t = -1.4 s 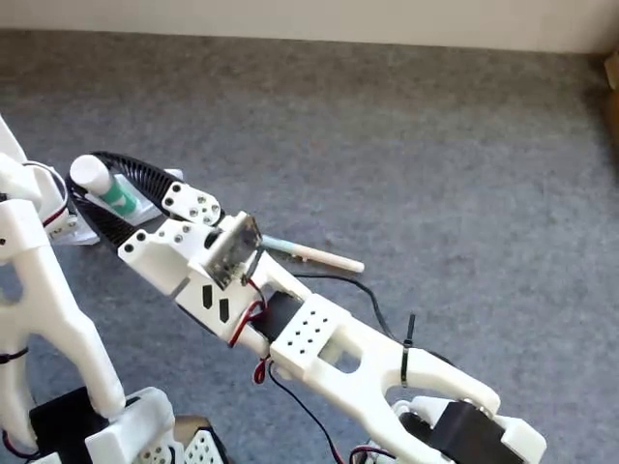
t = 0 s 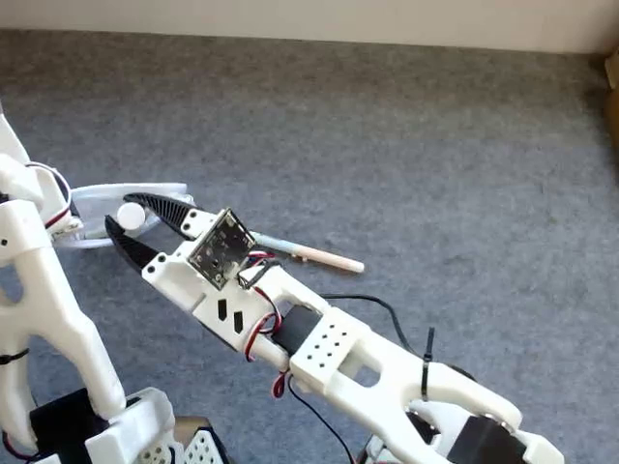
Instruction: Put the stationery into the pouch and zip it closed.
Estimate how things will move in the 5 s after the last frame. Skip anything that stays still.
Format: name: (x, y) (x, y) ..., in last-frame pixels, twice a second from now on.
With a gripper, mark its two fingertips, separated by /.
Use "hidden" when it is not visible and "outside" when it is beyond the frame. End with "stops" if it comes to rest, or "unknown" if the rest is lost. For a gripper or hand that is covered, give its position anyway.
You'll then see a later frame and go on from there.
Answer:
translucent white zipper pouch: (117, 214) (115, 211) (114, 209) (113, 209) (112, 210) (107, 209) (103, 209) stops
white and green glue stick: (131, 218) (116, 221) (102, 225) (99, 225) (100, 225) (94, 225) (89, 225) stops
blue marker: hidden hidden hidden hidden (280, 280) (280, 280) (280, 280) hidden hidden (292, 304) (301, 315)
left gripper: (69, 229)/(72, 218) (68, 229)/(71, 218) (68, 228)/(71, 218) (67, 230)/(69, 219) (66, 232)/(68, 221) (59, 233)/(62, 222) stops
right gripper: (107, 218)/(125, 197) (113, 211)/(140, 184) (120, 204)/(156, 170) (175, 200)/(213, 172) (244, 197)/(280, 179) (258, 229)/(293, 211) (258, 261)/(289, 242) (257, 276)/(282, 257) (263, 279)/(278, 268) (270, 287)/(282, 278) (279, 294)/(290, 287)

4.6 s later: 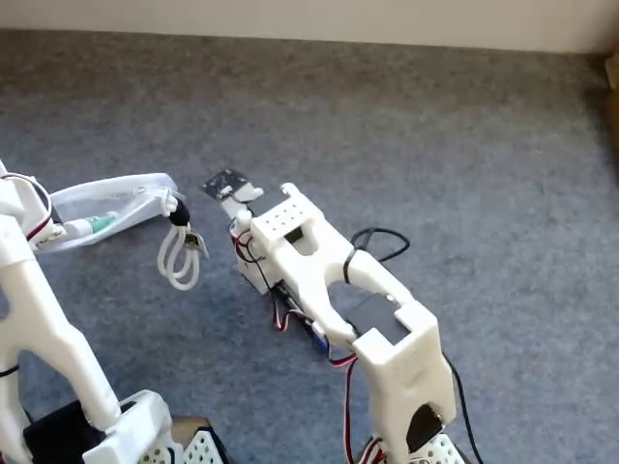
blue marker: (292, 304) (304, 317) (307, 320) (311, 318) (307, 305) (290, 284) (261, 238) (233, 172) (195, 142) (135, 152) (104, 153)
right gripper: (272, 288)/(283, 280) (280, 296)/(292, 288) (285, 297)/(297, 289) (288, 288)/(299, 281) (281, 272)/(294, 265) (268, 255)/(282, 248) (244, 208)/(261, 203) (216, 141)/(241, 136) (178, 113)/(207, 105) (119, 132)/(147, 119) (88, 135)/(118, 120)

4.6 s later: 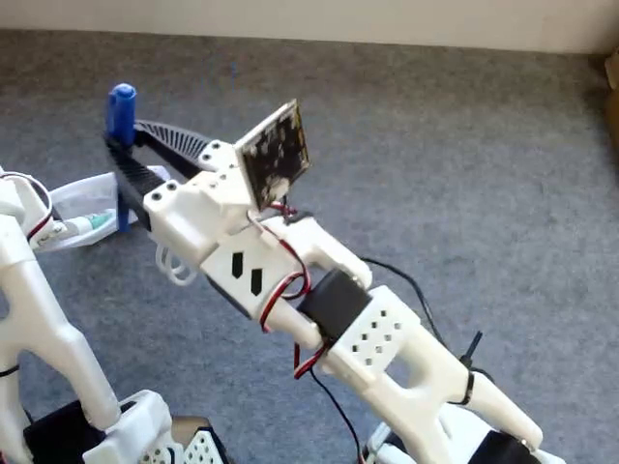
blue marker: (122, 156) (99, 152) (96, 162) (102, 179) (108, 197) (104, 214) (83, 228) (81, 229) stops
right gripper: (106, 137)/(133, 124) (84, 134)/(114, 119) (79, 158)/(102, 140) (90, 185)/(114, 154) (104, 211)/(133, 165) (105, 220)/(129, 179) (86, 205)/(93, 199) (85, 212)/(91, 206) (83, 219)/(90, 213) (95, 212)/(102, 206) (127, 185)/(135, 179)

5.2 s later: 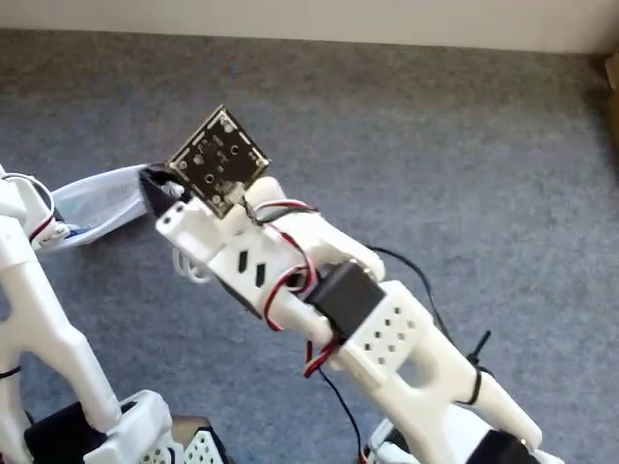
pastel blue and pink pen: hidden (303, 251) (303, 251) (303, 251) (303, 251) (303, 251) (302, 253) (298, 265) (298, 283) (304, 291) (315, 289)
right gripper: (140, 174)/(148, 168) (236, 161)/(244, 157) (269, 195)/(278, 190) (270, 230)/(290, 218) (269, 253)/(292, 234) (271, 259)/(292, 238) (273, 258)/(289, 241) (275, 261)/(285, 250) (276, 268)/(285, 260) (280, 271)/(291, 263) (292, 269)/(303, 261)

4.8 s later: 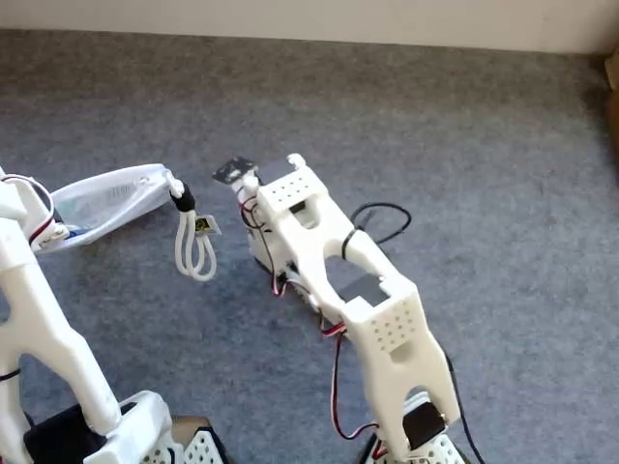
translucent white zipper pouch: (102, 204) (102, 204) (102, 204) (112, 202) (159, 182) (230, 185) (230, 187) (231, 190) stops
blue marker: (77, 231) (77, 231) (77, 231) (79, 230) hidden (225, 197) hidden hidden hidden hidden hidden
pastel blue and pink pen: (309, 295) (320, 280) (319, 269) (310, 268) (299, 222) (285, 162) (240, 136) (229, 124) (235, 164) hidden hidden
left gripper: (58, 233)/(61, 222) (58, 233)/(61, 222) (58, 233)/(61, 222) (64, 228)/(67, 218) (108, 210)/(109, 199) (179, 200)/(181, 189) (180, 202)/(182, 191) stops
right gripper: (286, 274)/(297, 266) (297, 262)/(309, 254) (299, 249)/(310, 242) (283, 233)/(297, 226) (277, 193)/(303, 185) (272, 135)/(302, 128) (225, 108)/(251, 100) (216, 101)/(241, 92) (221, 160)/(245, 150) (239, 168)/(277, 146) (254, 184)/(296, 158)

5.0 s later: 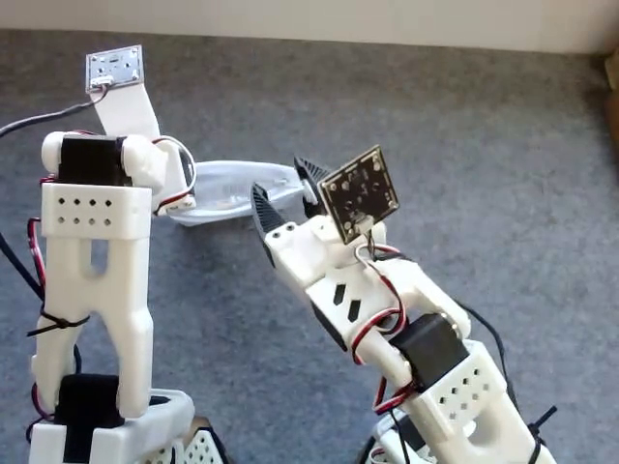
right gripper: (254, 184)/(296, 158) (280, 201)/(322, 178) (300, 218)/(337, 197) (296, 223)/(332, 202) (291, 210)/(324, 191) (296, 204)/(321, 192) (303, 202)/(323, 194) (305, 206)/(338, 184) (307, 220)/(345, 197) (302, 216)/(349, 188) (287, 218)/(330, 189)

